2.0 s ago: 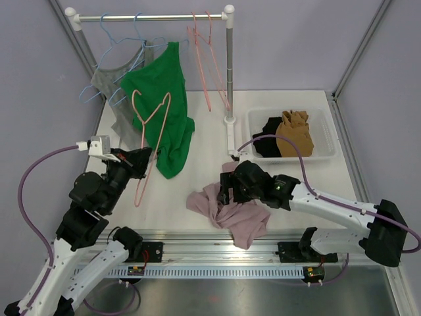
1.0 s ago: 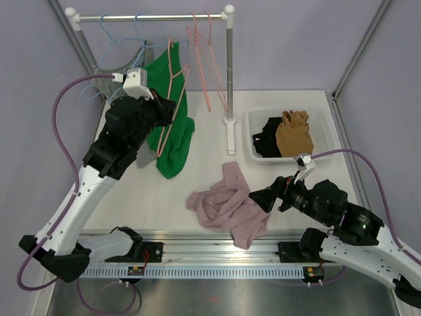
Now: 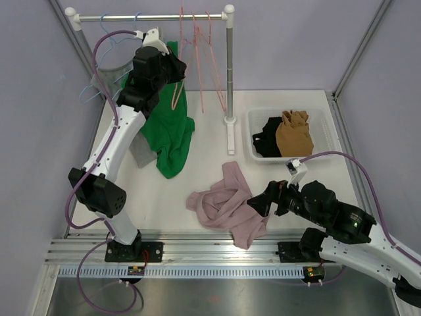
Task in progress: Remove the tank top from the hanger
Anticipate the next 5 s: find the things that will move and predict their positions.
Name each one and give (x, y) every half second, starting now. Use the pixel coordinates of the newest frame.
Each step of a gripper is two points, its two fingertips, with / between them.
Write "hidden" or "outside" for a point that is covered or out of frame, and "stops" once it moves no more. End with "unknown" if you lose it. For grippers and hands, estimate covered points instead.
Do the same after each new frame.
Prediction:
mauve tank top: (231, 207) (231, 207) (231, 207) (230, 206) (228, 193) (261, 149) (282, 134) (276, 136) stops
robot's left gripper: (183, 65)/(184, 65) (164, 66)/(187, 60) (114, 112)/(139, 108) (116, 159)/(142, 158) (118, 171)/(143, 169) (119, 170)/(144, 168) (120, 170)/(144, 168) (119, 170)/(144, 167) (107, 155)/(134, 151) (105, 114)/(136, 109) (109, 70)/(140, 69)
robot's right gripper: (248, 201)/(265, 195) (236, 196)/(257, 189) (230, 205)/(251, 196) (232, 211)/(240, 207) (233, 191)/(233, 190) (264, 129)/(265, 129) (292, 116)/(293, 116) (264, 139)/(264, 139) (259, 125)/(281, 124) (272, 121)/(297, 122) (262, 164)/(277, 158)

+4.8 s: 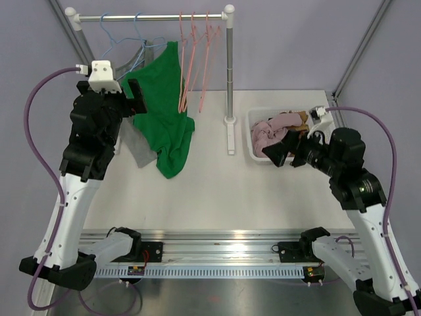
green tank top: (162, 110) (162, 110) (162, 110) (162, 110) (162, 113) (162, 112) (159, 101) (157, 137) (165, 181) (179, 183) (184, 183)
blue wire hanger: (145, 66) (145, 66) (145, 66) (145, 66) (143, 66) (144, 66) (136, 60) (137, 109) (157, 178) (184, 188) (191, 186)
robot's left gripper: (110, 90)/(141, 88) (118, 48)/(147, 52) (129, 58)/(152, 60) (141, 64)/(146, 64) (145, 61)/(146, 61) (146, 60)/(146, 60) (136, 48)/(136, 48) (135, 102)/(135, 102) (157, 175)/(157, 175) (190, 189)/(190, 189) (200, 183)/(200, 183)
robot's right gripper: (264, 149)/(283, 145) (266, 178)/(280, 169) (268, 190)/(280, 179) (268, 191)/(280, 180) (268, 192)/(279, 180) (267, 192)/(279, 181) (269, 193)/(281, 181) (271, 185)/(283, 173) (248, 170)/(258, 171) (221, 170)/(236, 172) (218, 170)/(229, 173)

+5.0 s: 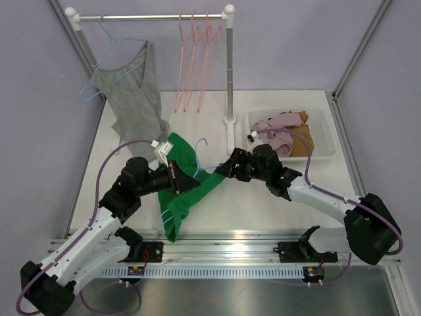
green tank top: (184, 183) (186, 183) (190, 180) (195, 179) (218, 198) (243, 215) stops
blue wire hanger: (191, 186) (189, 185) (187, 182) (194, 164) (196, 120) (164, 114) (155, 129) (154, 117) (161, 77) (165, 63) (173, 64)
robot's left gripper: (200, 182)/(200, 183) (198, 183)/(198, 183) (192, 187)/(192, 187) (195, 167)/(195, 167) (188, 129)/(189, 129) (161, 128)/(161, 128) (155, 143)/(155, 143) (160, 110)/(160, 110) (166, 69)/(166, 69) (171, 54)/(171, 54) (163, 64)/(178, 61)
robot's right gripper: (217, 170)/(229, 173) (224, 173)/(225, 173) (242, 160)/(243, 160) (237, 158)/(238, 158) (250, 176)/(251, 174) (245, 183)/(246, 182) (233, 202)/(253, 199) (249, 193)/(267, 188) (256, 195)/(274, 191) (250, 200)/(268, 195) (245, 202)/(266, 200)

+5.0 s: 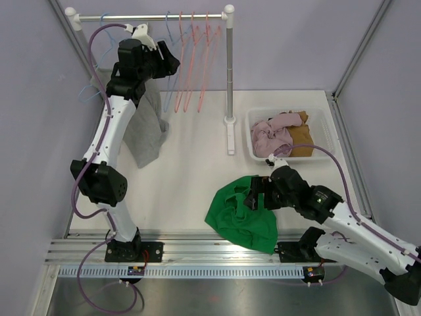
green tank top: (243, 215) (243, 215) (240, 214) (241, 188) (292, 122) (299, 120) (301, 132) stops
robot's left gripper: (164, 64)/(178, 62) (129, 76)/(154, 71) (122, 133)/(146, 130) (122, 165)/(146, 162) (122, 163)/(147, 161) (123, 163)/(147, 161) (123, 163)/(147, 161) (109, 158)/(135, 153) (98, 122)/(128, 118) (101, 65)/(130, 63) (91, 61)/(116, 60)
robot's right gripper: (245, 202)/(266, 200) (241, 208)/(263, 205) (229, 214)/(246, 210) (238, 179)/(241, 178) (295, 109)/(298, 110) (301, 110)/(304, 111) (298, 134)/(301, 135) (306, 116)/(326, 128) (296, 120)/(316, 130) (273, 166)/(287, 167) (269, 175)/(281, 172)

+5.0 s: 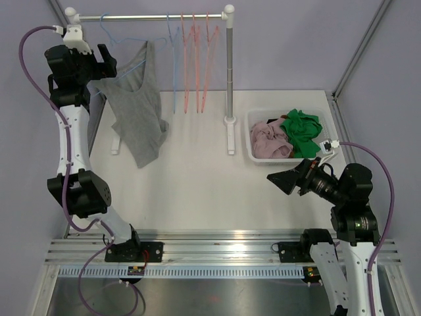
gray tank top: (135, 105) (136, 106) (134, 106) (132, 103) (136, 117) (147, 149) (158, 168) (164, 174) (164, 174) (166, 174) (170, 172)
blue wire hanger: (118, 62) (120, 63) (115, 62) (112, 56) (116, 80) (131, 135) (158, 177) (173, 192) (174, 190) (175, 189) (176, 182)
robot's left gripper: (91, 61)/(115, 60) (105, 60)/(111, 60) (110, 57)/(110, 57) (106, 48)/(107, 48) (113, 64)/(113, 64) (126, 132)/(126, 132) (161, 183)/(161, 183) (178, 190)/(178, 190) (179, 187)/(179, 187) (178, 187)/(178, 187) (175, 187)/(175, 187)
robot's right gripper: (269, 175)/(281, 173) (269, 174)/(280, 172) (269, 173)/(281, 171) (269, 173)/(281, 171) (268, 171)/(280, 169) (261, 175)/(269, 170) (230, 181)/(240, 180) (212, 184)/(223, 182) (208, 179)/(216, 177) (217, 176)/(217, 176) (240, 163)/(240, 163)

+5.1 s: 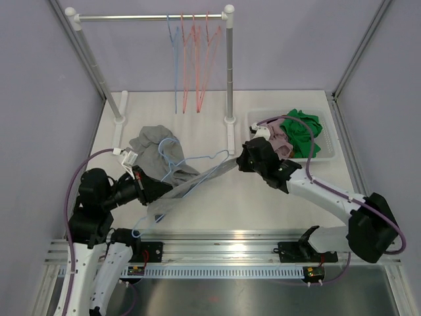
gray tank top: (171, 171) (170, 170) (176, 181) (180, 188) stops
blue wire hanger: (177, 180) (171, 142) (160, 110) (145, 100) (128, 122) (140, 105) (145, 69) (150, 60) (153, 63) stops
robot's left gripper: (172, 185)/(172, 185) (160, 162)/(160, 162) (164, 125)/(164, 125) (133, 129)/(133, 129) (129, 128)/(129, 128) (137, 106)/(137, 106) (144, 58)/(144, 58) (148, 60)/(151, 60) (121, 69)/(147, 64) (119, 136)/(144, 131) (113, 153)/(139, 149)
robot's right gripper: (240, 160)/(240, 160) (235, 163)/(235, 163) (225, 172)/(225, 172) (252, 189)/(252, 189) (209, 193)/(214, 191) (209, 182)/(232, 175) (228, 187)/(249, 179) (226, 194)/(247, 185) (210, 202)/(229, 190) (189, 201)/(206, 187) (194, 196)/(195, 195)

